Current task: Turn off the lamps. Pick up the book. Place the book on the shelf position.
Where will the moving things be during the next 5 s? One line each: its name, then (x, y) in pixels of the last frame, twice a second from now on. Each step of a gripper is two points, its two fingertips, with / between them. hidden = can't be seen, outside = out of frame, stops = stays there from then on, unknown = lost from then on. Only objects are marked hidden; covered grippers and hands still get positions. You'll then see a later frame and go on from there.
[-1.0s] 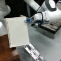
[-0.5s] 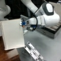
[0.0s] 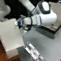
white spiral notebook: (10, 35) (7, 36) (4, 36) (2, 38) (1, 38) stops
gripper: (15, 23)/(15, 24) (9, 25)/(9, 25) (7, 25)/(7, 25) (5, 26)/(5, 26) (4, 26)/(4, 26) (4, 26)/(4, 27) (6, 25)/(6, 26) (13, 22)/(14, 23) (22, 18)/(26, 18) (31, 21)/(37, 18) (37, 24)/(43, 20)

